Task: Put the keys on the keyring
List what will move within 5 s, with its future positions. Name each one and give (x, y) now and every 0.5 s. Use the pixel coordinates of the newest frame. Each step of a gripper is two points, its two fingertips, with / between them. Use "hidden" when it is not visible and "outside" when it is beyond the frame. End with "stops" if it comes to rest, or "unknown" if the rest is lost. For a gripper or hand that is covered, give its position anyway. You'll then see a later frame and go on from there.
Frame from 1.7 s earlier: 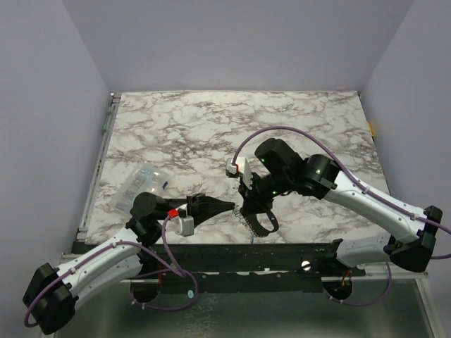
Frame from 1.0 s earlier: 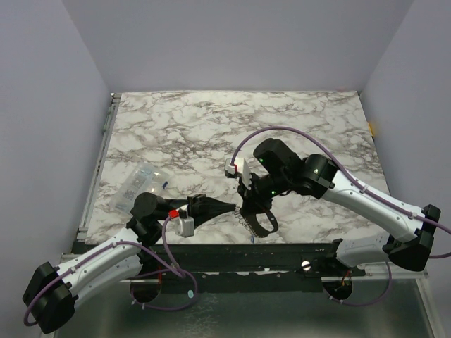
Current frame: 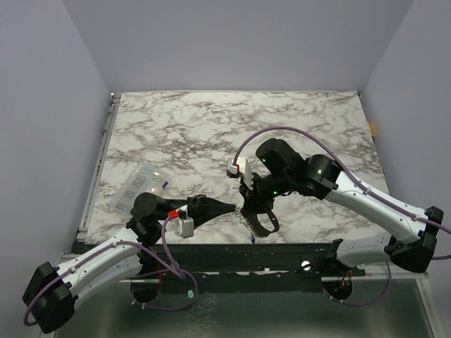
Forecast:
metal keyring plate with small rings: (259, 220) (260, 219) (260, 219) (261, 217) (263, 214) (262, 211) stops
blue-headed key: (253, 239) (253, 238) (253, 237) (254, 236) (254, 233) (252, 230) (252, 228) (252, 229) (251, 230) (251, 230) (251, 226)
green-headed key: hidden hidden hidden hidden (238, 208) (239, 204) (241, 200) (242, 199) (240, 202) (236, 208) (240, 203)
robot's left gripper: (235, 209)/(235, 209) (235, 209)/(235, 209) (235, 209)/(235, 209) (235, 201)/(235, 217) (234, 196)/(235, 215) (239, 195)/(240, 204) (240, 195)/(241, 198) (240, 192)/(241, 197) (240, 193)/(240, 197) (235, 187)/(237, 201) (235, 183)/(237, 204)
robot's right gripper: (243, 213)/(243, 212) (243, 212)/(243, 212) (244, 211)/(244, 210) (245, 210)/(245, 210) (247, 207)/(247, 206) (246, 203)/(246, 203) (247, 202)/(247, 201) (249, 202)/(249, 201) (247, 204)/(248, 203) (247, 203)/(248, 203) (250, 198)/(250, 198)

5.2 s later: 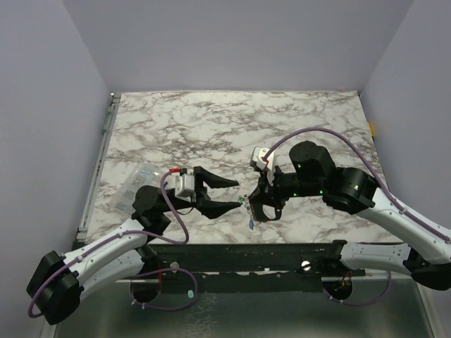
metal keyring plate with small rings: (264, 207) (263, 208) (262, 208) (263, 208) (263, 208) (263, 208) (263, 208) (262, 208) (261, 211) (259, 215) (257, 219)
blue-headed key: (251, 225) (250, 225) (250, 226) (251, 226) (251, 226) (250, 225) (250, 225) (251, 226) (250, 229) (248, 233) (246, 236)
robot's left gripper: (238, 183)/(240, 202) (244, 189)/(245, 202) (246, 192)/(247, 200) (247, 193)/(247, 200) (247, 193)/(247, 202) (246, 193)/(247, 201) (244, 188)/(245, 207) (243, 193)/(244, 200) (243, 189)/(244, 204) (244, 196)/(244, 197) (243, 196)/(243, 197)

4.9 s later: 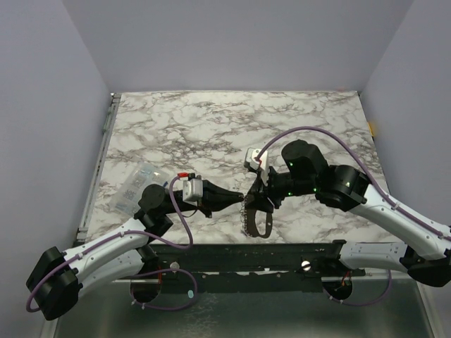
metal keyring plate with small rings: (257, 218) (257, 220) (257, 223) (256, 225) (256, 225) (255, 222) (255, 210) (253, 214) (253, 218) (252, 216) (251, 212)
blue-headed key: (247, 236) (246, 238) (240, 240) (239, 240) (240, 242) (237, 239) (238, 229) (247, 237) (247, 245) (246, 241) (246, 239)
robot's left gripper: (243, 196)/(243, 196) (245, 199)/(245, 199) (246, 202)/(246, 202) (247, 204)/(247, 204) (247, 205)/(247, 205) (245, 204)/(245, 204) (243, 195)/(244, 204) (237, 190)/(239, 206) (241, 199)/(241, 216) (245, 203)/(245, 216) (245, 203)/(245, 203)
robot's right gripper: (245, 205)/(247, 194) (247, 204)/(250, 190) (249, 207)/(250, 197) (247, 205)/(248, 196) (245, 205)/(245, 199) (245, 202)/(245, 202) (250, 199)/(250, 199) (249, 207)/(249, 206) stops

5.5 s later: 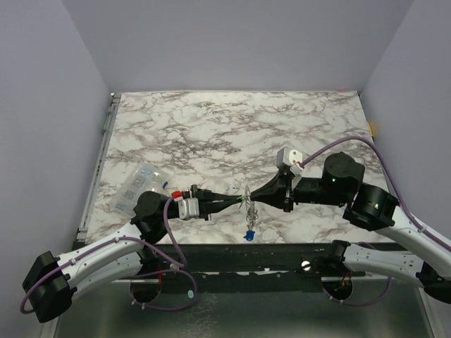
metal keyring plate with small rings: (250, 204) (245, 198) (246, 192) (246, 200) (245, 202) (245, 202) (244, 202) (244, 199) (245, 197) (247, 203) (249, 209)
blue-headed key: (249, 235) (247, 230) (260, 220) (258, 231) (256, 224) (256, 221) (257, 217) (256, 210) (255, 211) (253, 218) (250, 230)
green-headed key: (241, 199) (238, 192) (238, 190) (240, 203) (239, 207) (237, 208) (238, 208) (238, 207) (239, 207) (240, 212) (240, 218)
robot's left gripper: (242, 198)/(242, 198) (241, 193)/(241, 193) (237, 188)/(239, 193) (229, 184)/(234, 201) (238, 196)/(238, 210) (240, 195)/(240, 200) (241, 197)/(241, 199) (242, 196)/(242, 199) (243, 197)/(243, 198) (244, 199)/(244, 199) (248, 208)/(248, 208)
robot's right gripper: (251, 193)/(251, 193) (248, 182)/(248, 182) (244, 175)/(244, 175) (244, 186)/(244, 186) (240, 195)/(240, 195) (239, 195)/(239, 195) (237, 195)/(237, 195) (237, 193)/(237, 193) (237, 193)/(237, 193) (245, 194)/(250, 174) (248, 206)/(250, 194)

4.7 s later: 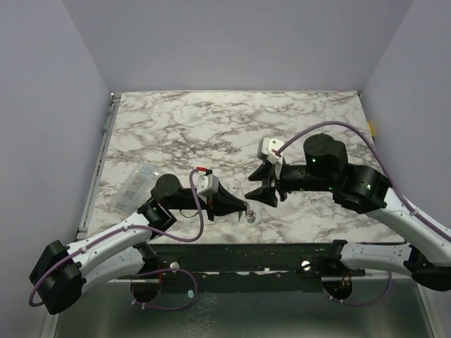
blue-headed key: (252, 220) (251, 228) (253, 226) (253, 230) (252, 225) (259, 225) (254, 231) (247, 232) (252, 230) (258, 220) (262, 219)
green-headed key: (240, 215) (240, 218) (240, 218) (242, 216) (245, 212) (245, 209) (244, 209) (245, 209) (247, 207) (248, 204) (248, 202)
robot's left gripper: (247, 205)/(247, 206) (248, 208)/(248, 208) (248, 209)/(248, 209) (248, 209)/(248, 209) (246, 199)/(246, 215) (244, 199)/(245, 210) (244, 199)/(244, 209) (243, 197)/(243, 209) (244, 201)/(244, 201) (244, 199)/(244, 199) (245, 198)/(245, 198)
robot's right gripper: (245, 196)/(248, 179) (246, 207)/(247, 198) (244, 208)/(245, 202) (244, 207)/(244, 206) (250, 205)/(250, 205) (250, 201)/(250, 201) (247, 200)/(247, 200) (247, 200)/(247, 200) (248, 200)/(248, 200) (248, 198)/(248, 198) (242, 189)/(242, 189)

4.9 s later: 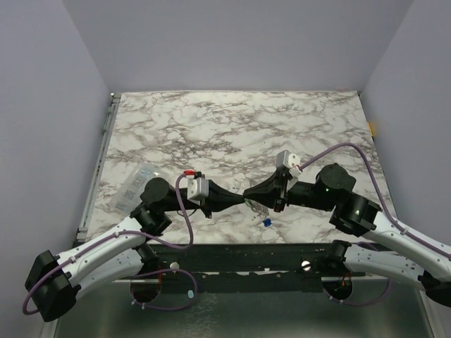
metal keyring plate with small rings: (254, 202) (247, 195) (245, 195) (242, 196) (238, 194) (238, 194) (240, 194) (241, 196) (245, 202) (246, 205) (246, 206)
blue-headed key: (266, 223) (253, 216) (251, 221) (249, 222) (243, 216) (242, 213) (246, 216) (247, 218) (248, 223) (249, 225) (248, 227)
green-headed key: (248, 203) (246, 199) (242, 199) (238, 200) (234, 199) (234, 199) (234, 199) (236, 200) (240, 207) (242, 210) (242, 211)
robot's left gripper: (245, 200)/(245, 200) (242, 192)/(242, 193) (234, 181)/(235, 198) (237, 182)/(237, 193) (237, 183)/(237, 193) (237, 186)/(237, 188) (237, 187)/(237, 187) (241, 188)/(241, 188) (247, 198)/(247, 198) (247, 201)/(247, 201) (247, 203)/(247, 203)
robot's right gripper: (244, 192)/(244, 192) (242, 182)/(242, 182) (242, 183)/(242, 182) (236, 183)/(236, 183) (233, 183)/(233, 183) (233, 183)/(233, 182) (234, 186)/(236, 174) (236, 184)/(241, 162) (242, 199)/(244, 191) (245, 202)/(246, 195) (246, 200)/(246, 200)

